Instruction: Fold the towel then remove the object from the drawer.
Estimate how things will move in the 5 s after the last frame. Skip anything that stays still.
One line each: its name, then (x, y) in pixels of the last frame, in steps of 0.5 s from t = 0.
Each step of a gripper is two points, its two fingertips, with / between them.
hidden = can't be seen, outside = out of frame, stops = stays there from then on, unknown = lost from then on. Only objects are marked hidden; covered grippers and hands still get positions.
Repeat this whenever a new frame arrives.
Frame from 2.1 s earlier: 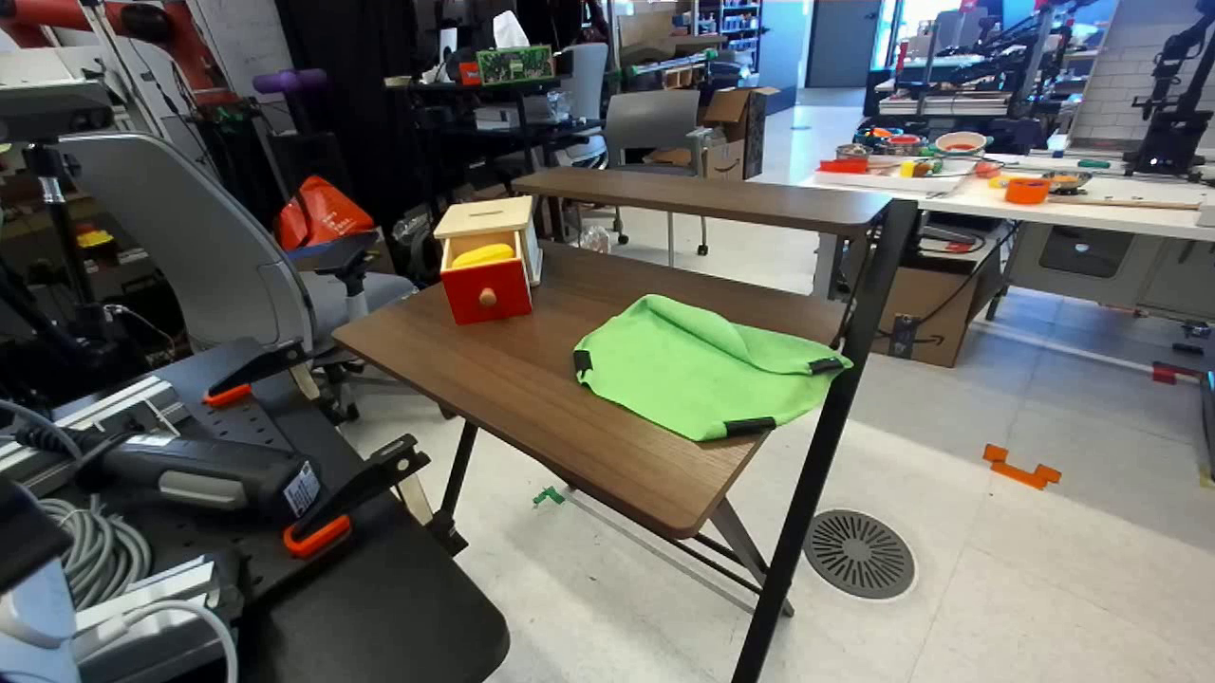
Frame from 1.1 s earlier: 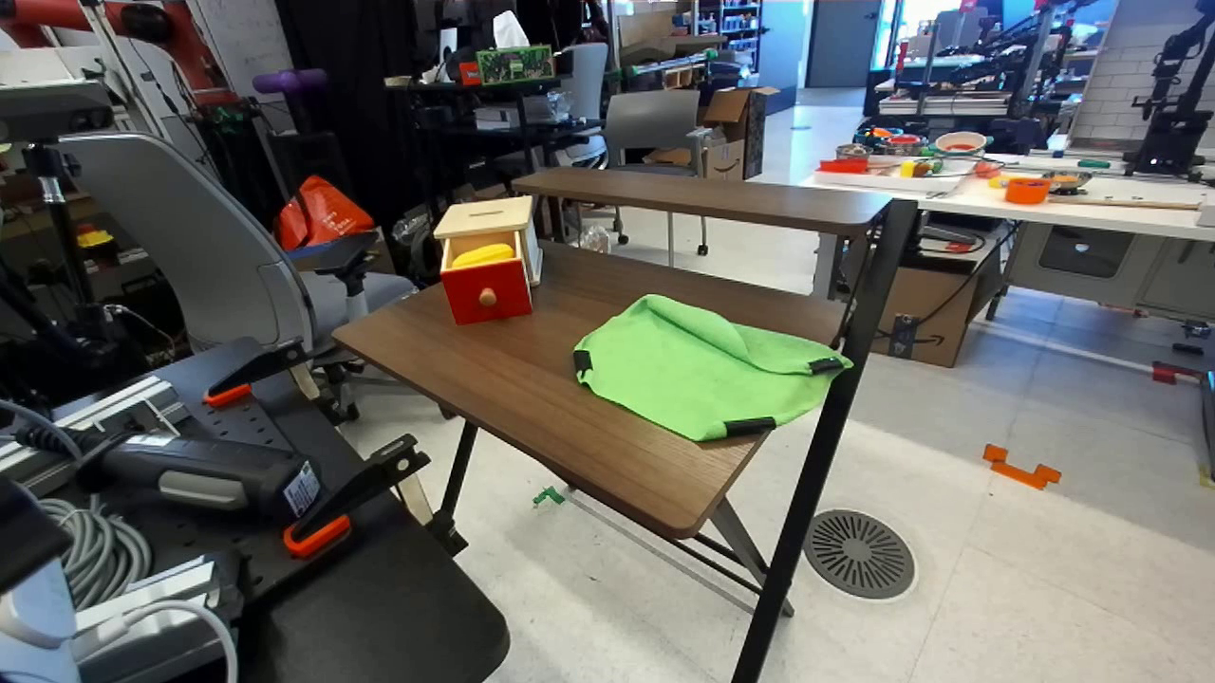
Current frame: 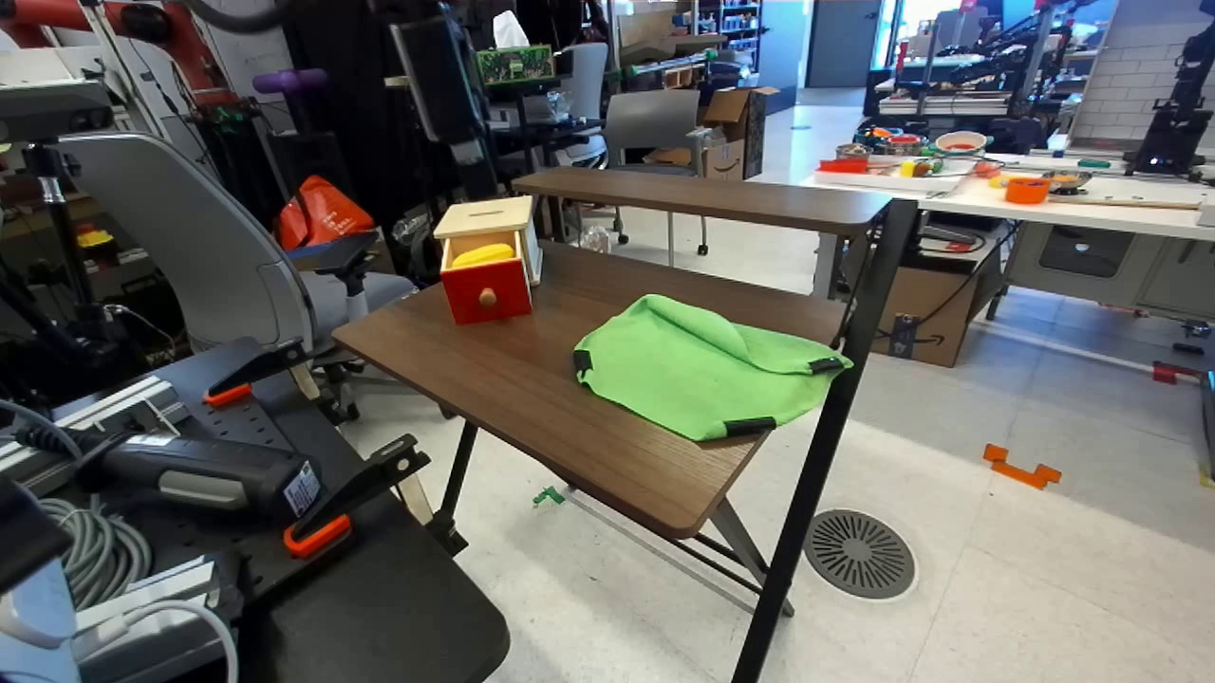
green towel: (702, 368) (702, 368) (702, 368) (702, 365) (702, 362) (702, 359) (718, 328) (673, 336) (664, 345) stops
gripper: (487, 196)/(493, 174) (655, 334)/(644, 295) (721, 446)/(709, 394) (744, 472)/(734, 427) (752, 445)/(749, 432) (770, 368)/(770, 366) (720, 273)/(719, 272) (644, 296)/(644, 295) (635, 341)/(632, 332) (653, 300)/(643, 273) (603, 218)/(587, 188)

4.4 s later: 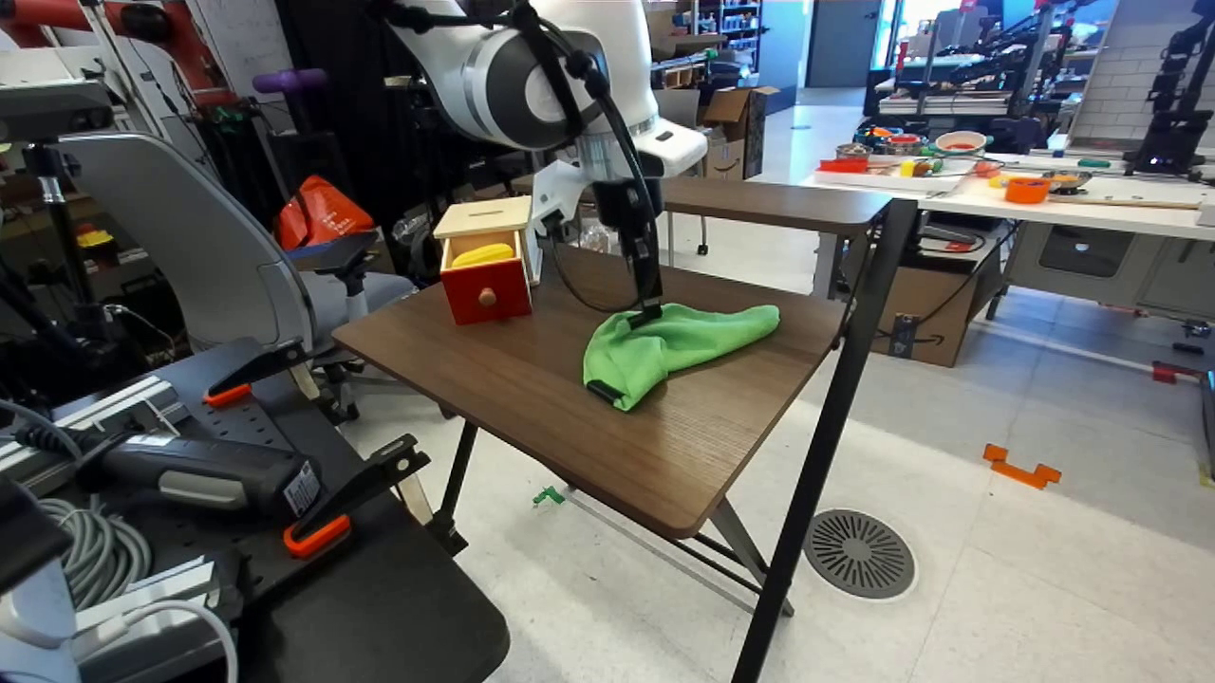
yellow toy corn: (482, 256) (482, 256) (482, 256) (482, 256) (482, 256) (482, 256) (482, 256) (482, 256) (488, 256) (499, 245) (549, 235)
gripper: (652, 318)/(644, 293) (619, 229)/(606, 198) (532, 212)/(510, 184) (487, 236)/(458, 210) (492, 256)/(460, 231) (493, 265)/(461, 241) (495, 254)/(463, 231) (495, 263)/(474, 250) (500, 268)/(489, 263) (501, 256)/(493, 251) (566, 230)/(558, 225)

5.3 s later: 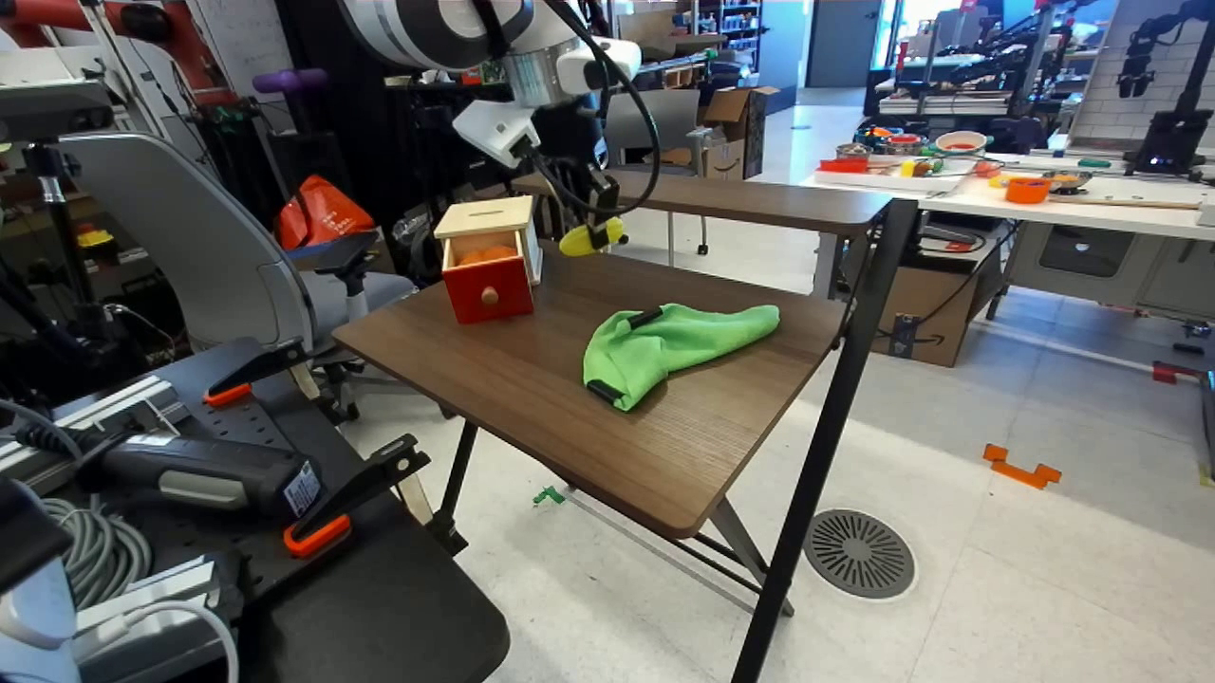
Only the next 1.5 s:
yellow toy corn: (590, 237) (583, 275) (576, 313) (571, 338)
gripper: (600, 245)/(591, 240) (587, 313)/(580, 307) (577, 342)/(566, 331) (593, 278)/(569, 254)

